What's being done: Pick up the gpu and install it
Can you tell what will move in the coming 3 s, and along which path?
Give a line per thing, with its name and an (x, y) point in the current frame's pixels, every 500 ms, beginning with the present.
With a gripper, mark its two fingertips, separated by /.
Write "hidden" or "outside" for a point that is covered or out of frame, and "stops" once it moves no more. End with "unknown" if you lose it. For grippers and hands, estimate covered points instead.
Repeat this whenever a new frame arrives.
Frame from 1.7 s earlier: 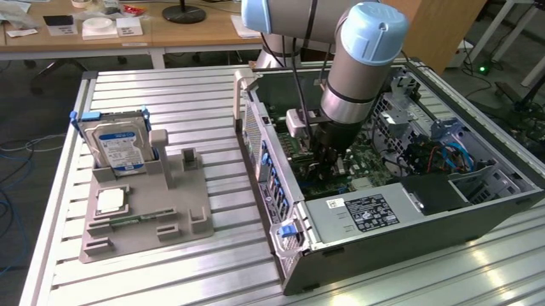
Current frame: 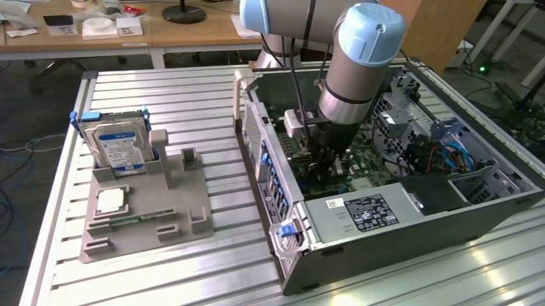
gripper: (312, 175)/(315, 182) (313, 171)/(317, 181) (315, 164)/(319, 174) (318, 157)/(322, 167) (319, 154)/(323, 165) (320, 157)/(322, 162) (321, 159)/(321, 160)

